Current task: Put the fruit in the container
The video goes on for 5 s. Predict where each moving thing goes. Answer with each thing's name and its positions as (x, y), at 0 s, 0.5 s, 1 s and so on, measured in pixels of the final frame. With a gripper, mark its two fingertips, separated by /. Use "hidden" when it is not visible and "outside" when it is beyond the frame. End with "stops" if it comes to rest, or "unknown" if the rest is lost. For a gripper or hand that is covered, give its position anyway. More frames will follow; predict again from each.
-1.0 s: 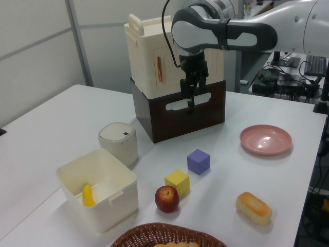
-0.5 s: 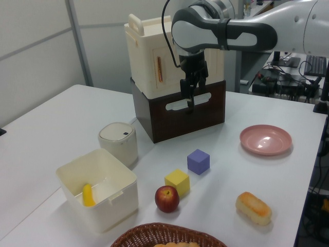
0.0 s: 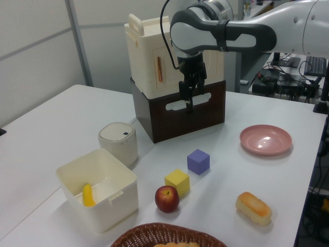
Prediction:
red apple: (167, 199) (167, 199) (167, 199) (167, 199) (167, 199) (167, 199) (167, 200) (163, 184) (140, 163) (123, 169) (118, 188)
gripper: (201, 95)/(191, 108) (196, 104)/(187, 119) (186, 132)/(181, 148) (179, 161)/(177, 179) (172, 177)/(170, 196) (169, 185)/(168, 204) (169, 191)/(169, 208) (168, 174)/(167, 190) (154, 148)/(145, 162) (128, 164)/(113, 177) (128, 164)/(109, 179)

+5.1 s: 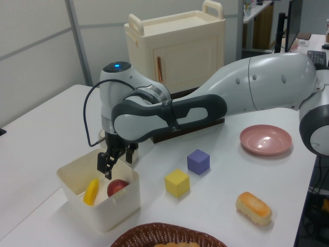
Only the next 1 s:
red apple: (119, 191) (122, 197) (114, 202)
gripper: (128, 163)/(109, 178) (149, 142)/(133, 158) (172, 120)/(160, 135)

